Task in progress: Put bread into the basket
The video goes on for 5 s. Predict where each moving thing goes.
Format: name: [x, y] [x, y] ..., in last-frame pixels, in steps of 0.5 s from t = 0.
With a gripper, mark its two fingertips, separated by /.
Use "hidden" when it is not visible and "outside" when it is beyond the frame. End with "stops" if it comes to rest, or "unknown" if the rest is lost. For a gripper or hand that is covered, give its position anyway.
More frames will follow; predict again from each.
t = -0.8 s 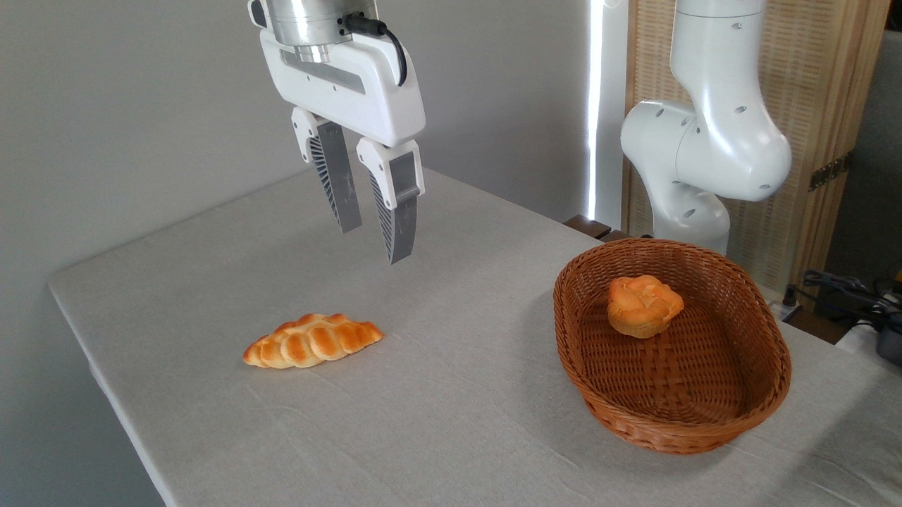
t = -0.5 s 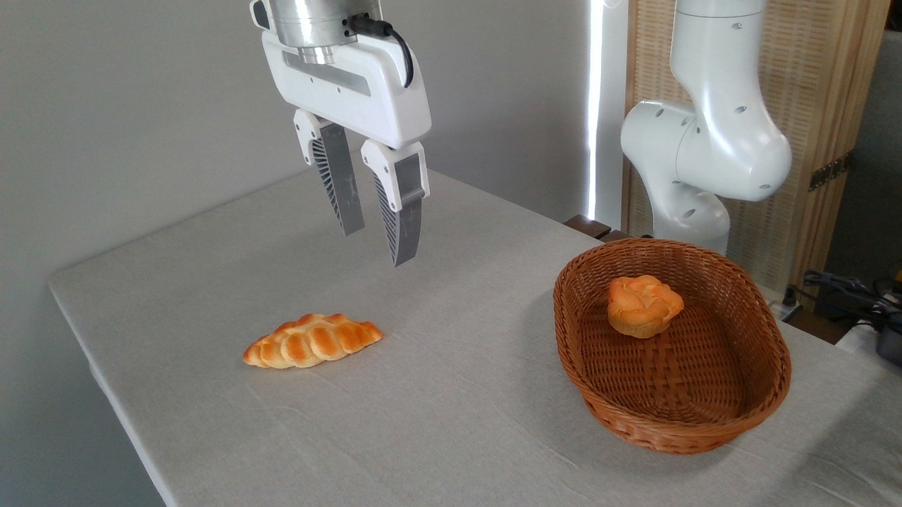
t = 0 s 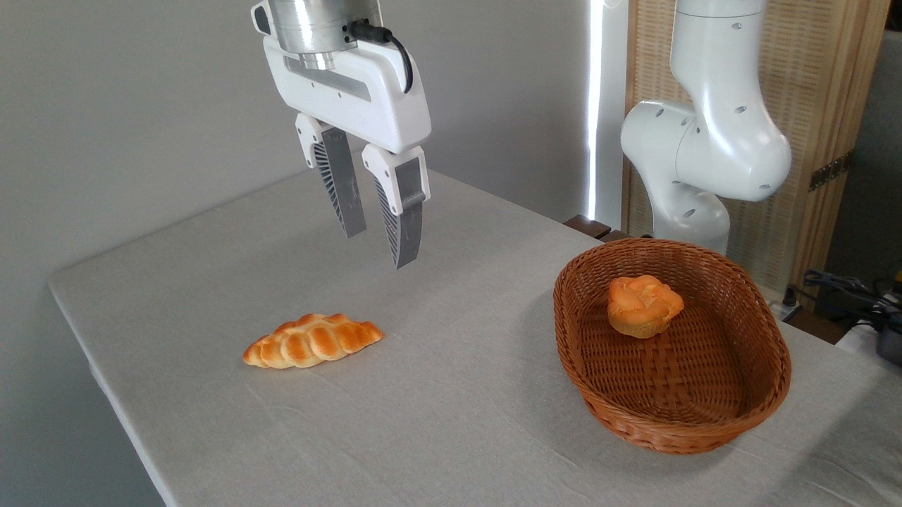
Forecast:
braided croissant bread: [311, 342] [311, 342] [311, 342] [311, 342] [311, 342] [311, 342] [311, 342] [312, 341] [313, 342] [336, 339] [452, 324]
robot gripper: [357, 234]/[406, 265] [341, 256]/[377, 289] [325, 278]/[347, 313] [315, 296]/[330, 331] [308, 310]/[321, 346] [303, 318]/[313, 356] [302, 323]/[310, 360] [305, 328]/[312, 360] [306, 334]/[310, 355] [330, 336]/[335, 347] [444, 317]/[462, 329]

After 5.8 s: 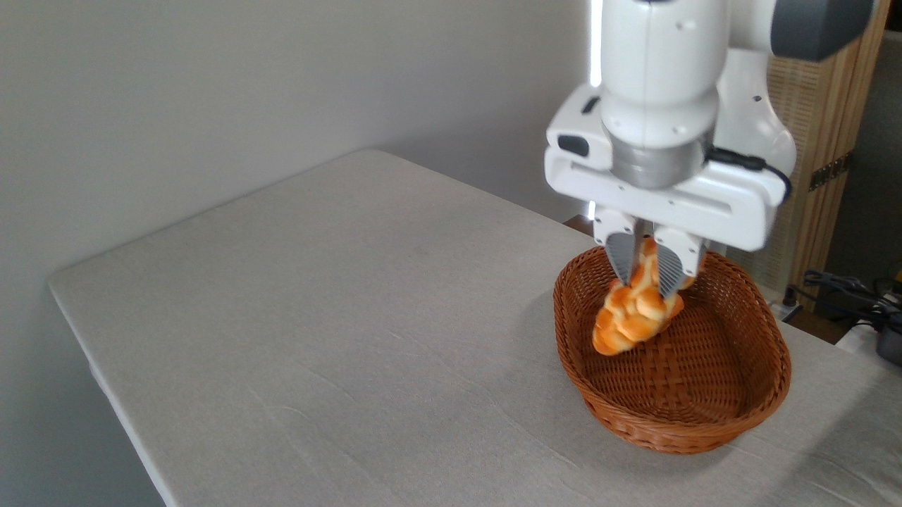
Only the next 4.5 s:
braided croissant bread: [637, 299] [653, 324] [657, 338] [667, 354] [674, 363] stops
robot gripper: [627, 287]/[664, 300] [638, 314]/[681, 329] [627, 328]/[692, 351] [602, 323]/[679, 349] [489, 258]/[555, 291] [381, 203]/[432, 240] [355, 216]/[408, 251] [341, 226]/[394, 260] [344, 232]/[395, 265] [345, 237]/[396, 266]

